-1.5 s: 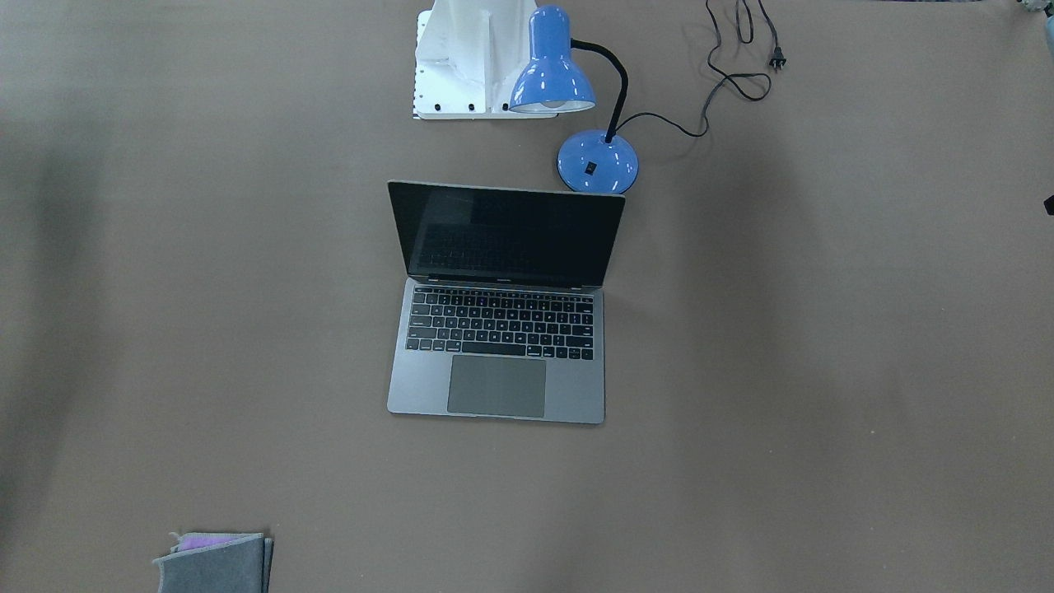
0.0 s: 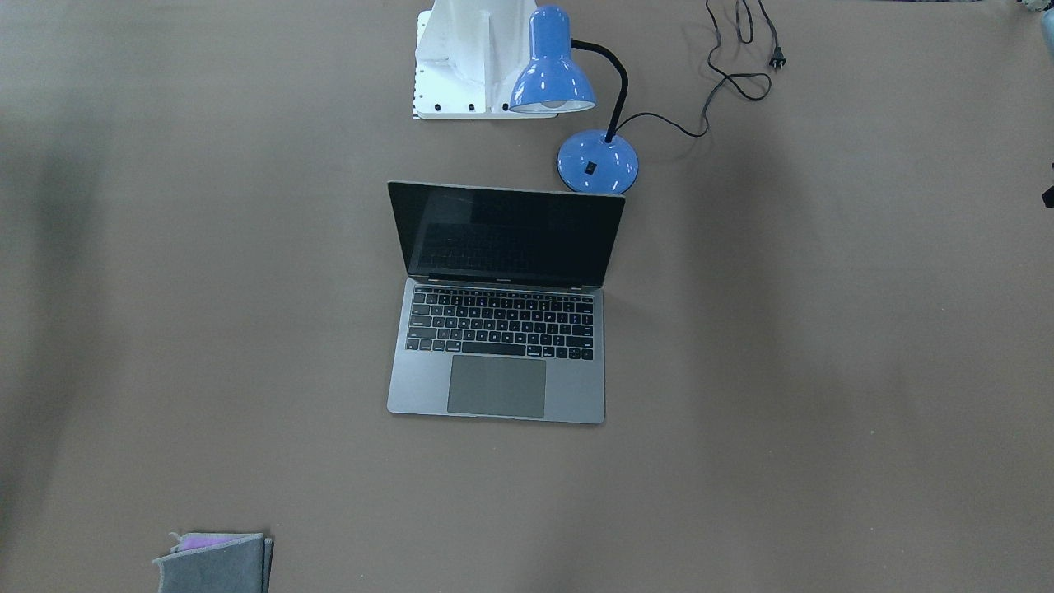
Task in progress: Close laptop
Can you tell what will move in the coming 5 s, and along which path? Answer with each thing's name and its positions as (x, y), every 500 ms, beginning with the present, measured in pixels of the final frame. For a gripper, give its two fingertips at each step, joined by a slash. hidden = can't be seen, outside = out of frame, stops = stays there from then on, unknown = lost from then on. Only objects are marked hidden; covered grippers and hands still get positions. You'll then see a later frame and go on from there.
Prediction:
silver laptop: (501, 301) (501, 301) (501, 301) (501, 301) (501, 301) (501, 301) (501, 301) (501, 304) (501, 308) (500, 321) (499, 337)
robot's left gripper: outside/(1050, 203) outside/(1049, 203) outside/(1045, 200) outside/(999, 198) (917, 197)/(870, 186) (772, 161)/(758, 157) (686, 134)/(686, 134) (629, 160)/(629, 160) (601, 196)/(601, 196) (598, 216)/(598, 216) (597, 261)/(597, 261)
robot's right gripper: outside outside outside outside (197, 168)/(138, 182) (337, 126)/(316, 130) (383, 123)/(383, 123) (408, 162)/(408, 162) (409, 196)/(409, 196) (408, 234)/(408, 234) (421, 287)/(421, 287)

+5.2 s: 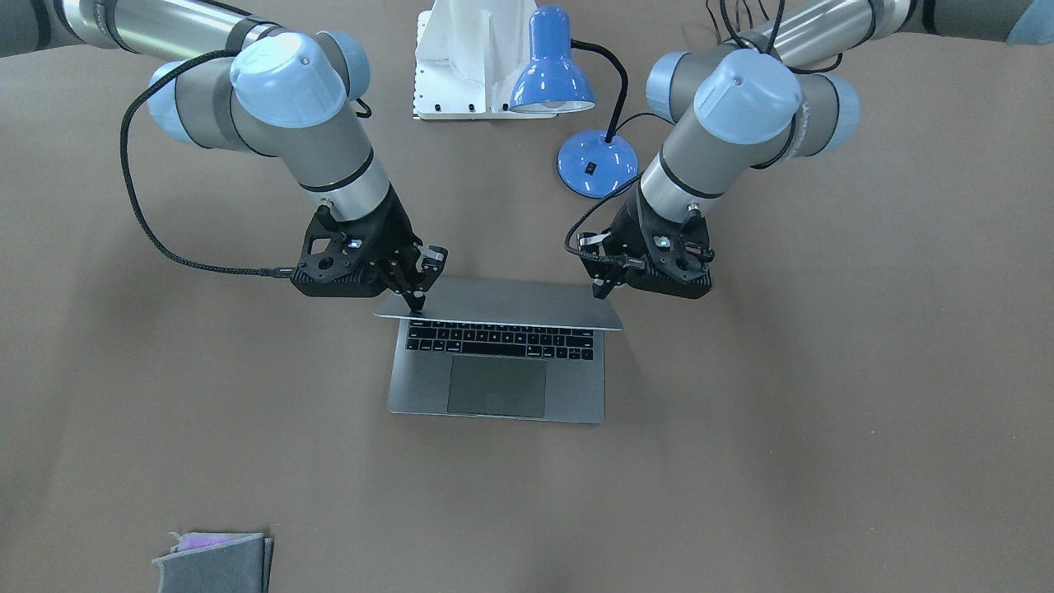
robot's left gripper: (598, 294)/(598, 294) (596, 361)/(596, 361) (596, 393)/(596, 393) (596, 405)/(596, 405) (597, 408)/(596, 408) (784, 374)/(727, 363) (1023, 305)/(955, 287) outside outside outside outside
robot's right gripper: (419, 306)/(419, 306) (417, 355)/(417, 355) (428, 402)/(428, 402) (424, 407)/(424, 407) (417, 410)/(417, 410) (250, 415)/(212, 415) (22, 355)/outside outside outside outside outside

